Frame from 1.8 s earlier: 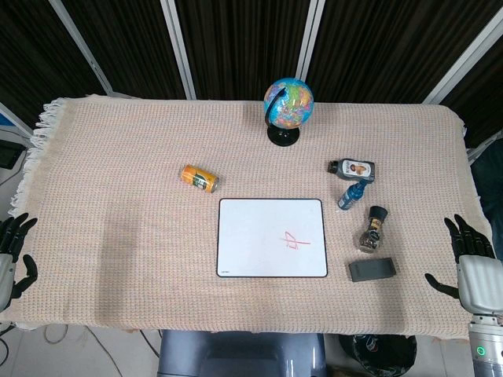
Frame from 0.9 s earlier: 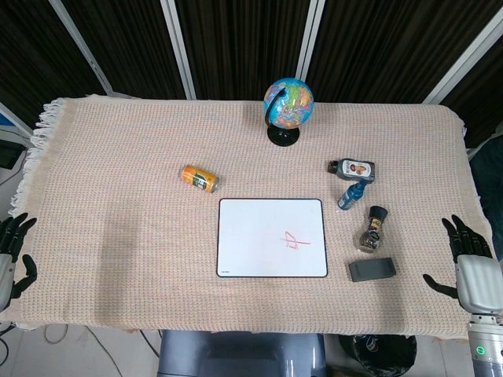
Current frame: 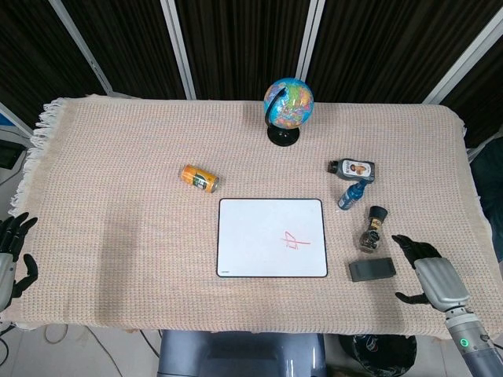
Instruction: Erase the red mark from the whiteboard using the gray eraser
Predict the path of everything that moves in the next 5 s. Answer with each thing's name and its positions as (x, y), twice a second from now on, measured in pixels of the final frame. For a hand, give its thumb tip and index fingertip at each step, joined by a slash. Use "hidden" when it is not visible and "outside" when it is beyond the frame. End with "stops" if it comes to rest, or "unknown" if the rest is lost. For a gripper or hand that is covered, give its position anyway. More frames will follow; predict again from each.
gray eraser: (372, 269) (372, 269) (372, 269) (372, 269) (371, 269) (371, 269) (368, 259) (346, 243) (324, 240) (311, 236) (296, 229)
right robot hand: (396, 294)/(392, 236) (374, 301)/(363, 249) (367, 294)/(356, 257) (368, 284)/(360, 257) (369, 281)/(362, 258) (369, 280)/(362, 258) (366, 269)/(360, 248) (344, 254)/(337, 232) (322, 250)/(315, 230) (309, 245)/(302, 226) (293, 238)/(287, 219)

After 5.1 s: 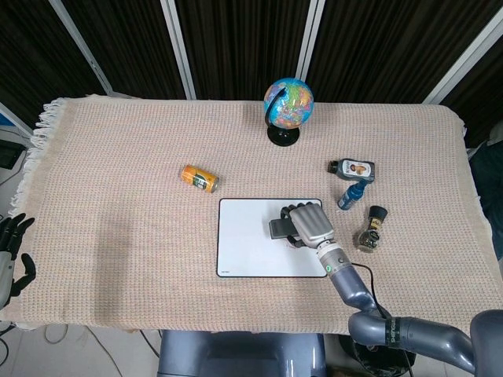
gray eraser: (292, 227) (286, 232) (284, 243) (293, 252) (293, 237) (288, 223) (294, 232) (301, 251) (308, 250) (337, 236) (368, 252)
right robot hand: (288, 236)/(282, 218) (283, 242)/(276, 224) (282, 252)/(274, 233) (290, 261)/(282, 243) (290, 246)/(282, 227) (285, 232)/(278, 214) (291, 242)/(284, 224) (298, 261)/(290, 243) (305, 260)/(298, 241) (333, 247)/(327, 226) (364, 263)/(359, 240)

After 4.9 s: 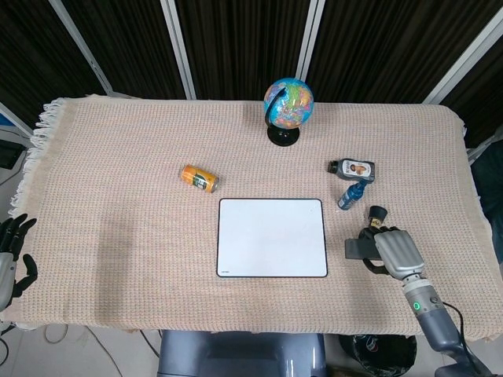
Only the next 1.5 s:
gray eraser: (369, 249) (367, 263) (365, 273) (363, 271)
right robot hand: (365, 259)/(360, 238) (362, 276)/(356, 248) (362, 287)/(355, 250) (370, 279)/(362, 228)

